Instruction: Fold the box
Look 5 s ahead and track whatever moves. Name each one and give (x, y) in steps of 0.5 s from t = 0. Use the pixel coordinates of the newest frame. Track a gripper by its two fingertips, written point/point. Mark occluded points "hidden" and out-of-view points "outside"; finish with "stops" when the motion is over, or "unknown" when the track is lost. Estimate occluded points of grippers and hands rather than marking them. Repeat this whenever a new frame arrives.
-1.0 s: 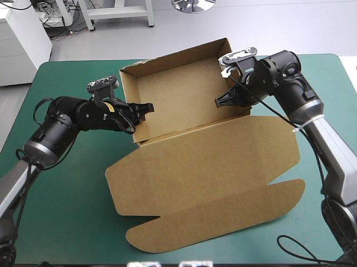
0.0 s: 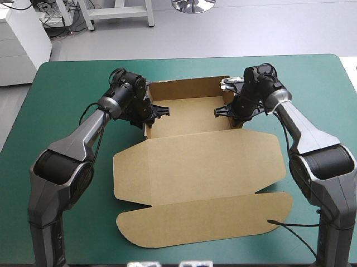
brown cardboard box: (201, 164) (197, 161) (195, 159) (195, 159) (195, 159) (195, 159) (195, 159) (195, 159) (201, 155) (239, 117) (271, 124)
left gripper: (151, 122)/(147, 123) (153, 119)/(144, 120) (155, 110)/(140, 111) (147, 73)/(121, 75) (113, 64)/(81, 70) (94, 125)/(66, 135) (75, 186)/(51, 200) (74, 207)/(51, 222) (75, 208)/(51, 224) stops
right gripper: (233, 123)/(237, 123) (231, 121)/(241, 119) (228, 114)/(245, 111) (226, 88)/(246, 86) (230, 82)/(251, 79) (229, 96)/(248, 94) (227, 111)/(245, 108) (226, 120)/(242, 118) (238, 115)/(242, 115) (278, 80)/(282, 80) (311, 94)/(314, 94)

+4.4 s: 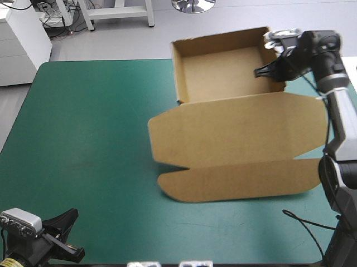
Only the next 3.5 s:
brown cardboard box: (235, 116) (267, 123) (300, 130) (313, 133) stops
right gripper: (274, 78)/(278, 78) (307, 92)/(310, 93) (340, 106)/(343, 107) (334, 106)/(344, 106) (299, 95)/(322, 92) (279, 135)/(310, 127) (295, 177)/(329, 171) (303, 200)/(339, 196)

